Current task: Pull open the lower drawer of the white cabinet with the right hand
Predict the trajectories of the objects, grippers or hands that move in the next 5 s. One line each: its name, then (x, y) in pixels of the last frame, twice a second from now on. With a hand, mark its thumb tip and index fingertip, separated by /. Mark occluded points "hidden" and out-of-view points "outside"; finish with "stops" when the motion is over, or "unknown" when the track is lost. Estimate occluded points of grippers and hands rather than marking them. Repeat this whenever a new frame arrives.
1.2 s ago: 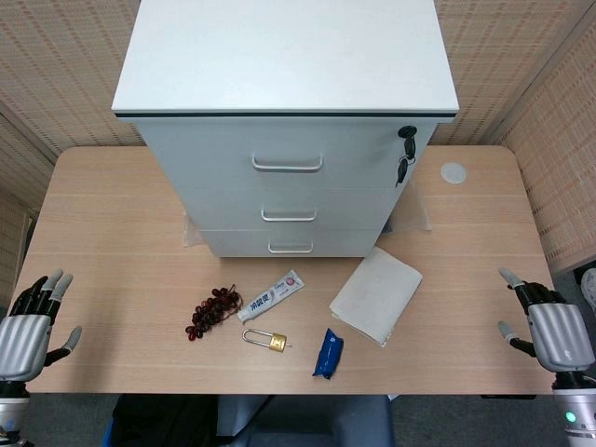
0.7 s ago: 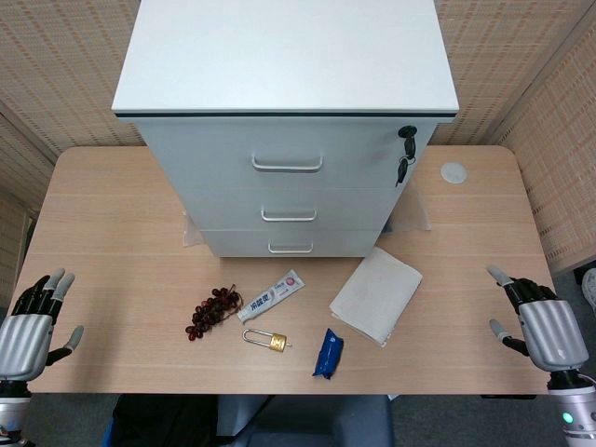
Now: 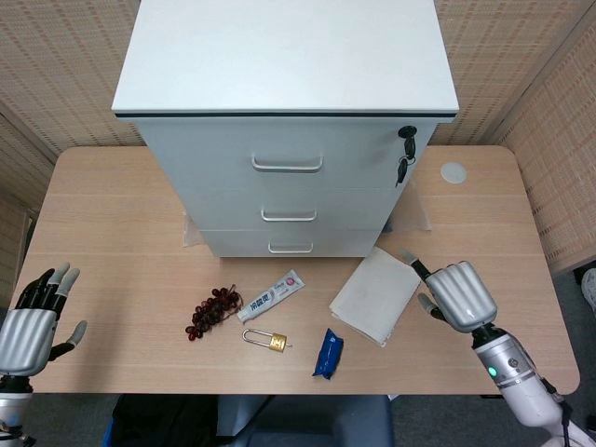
white lower cabinet drawer: (291, 243) (291, 243) (291, 243) (291, 243) (291, 247) (291, 252) (290, 260) (290, 265) stops
left robot hand: (84, 323)/(77, 271) (85, 324)/(77, 272) (82, 325)/(75, 272) (81, 324)/(74, 272) (80, 325)/(74, 274) (81, 325)/(74, 273) (80, 326)/(74, 274) (80, 327)/(73, 275) (81, 327)/(73, 275) (88, 323)/(81, 271) (98, 320)/(90, 269)
right robot hand: (420, 295)/(404, 253) (367, 283)/(344, 245) (337, 279)/(313, 245) (322, 280)/(296, 247) (319, 286)/(292, 252) (322, 300)/(293, 267) (321, 315)/(290, 284) (320, 332)/(287, 302) (354, 332)/(324, 300) (444, 314)/(430, 277) (505, 306)/(498, 267)

